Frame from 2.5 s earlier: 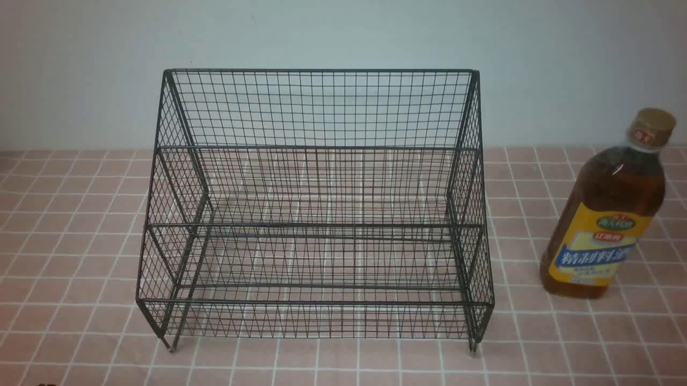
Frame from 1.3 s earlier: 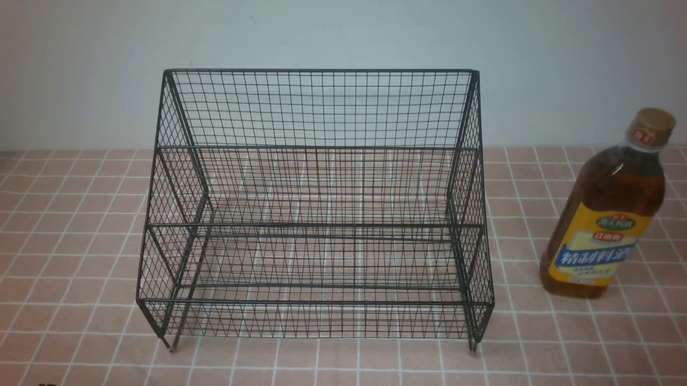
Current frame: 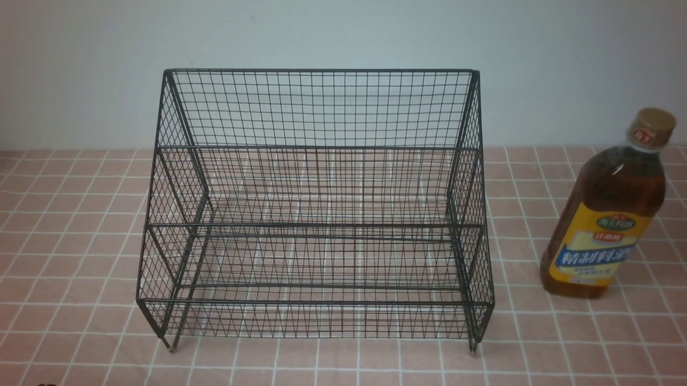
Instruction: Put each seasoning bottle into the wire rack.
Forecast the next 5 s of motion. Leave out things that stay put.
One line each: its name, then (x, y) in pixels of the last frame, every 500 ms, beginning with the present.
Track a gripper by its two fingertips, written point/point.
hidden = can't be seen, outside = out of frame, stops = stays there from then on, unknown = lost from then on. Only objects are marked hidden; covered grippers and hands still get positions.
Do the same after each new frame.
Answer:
amber cooking wine bottle with yellow label: (605, 210) (605, 210) (605, 210) (605, 210) (605, 210) (577, 182) (505, 113) (434, 44) (399, 12) (426, 34) (431, 50)
black robot gripper: outside outside (651, 93)/(681, 129) (618, 106)/(647, 139) (603, 134)/(624, 159) (609, 136)/(620, 159) outside outside outside outside outside

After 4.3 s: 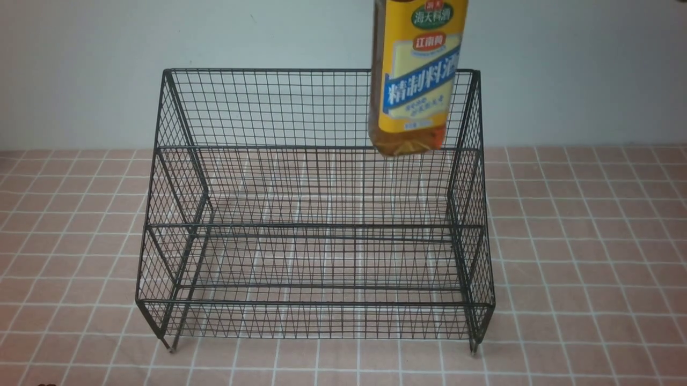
amber cooking wine bottle with yellow label: (420, 36) (435, 31) (425, 79) (416, 122) (413, 137) stops

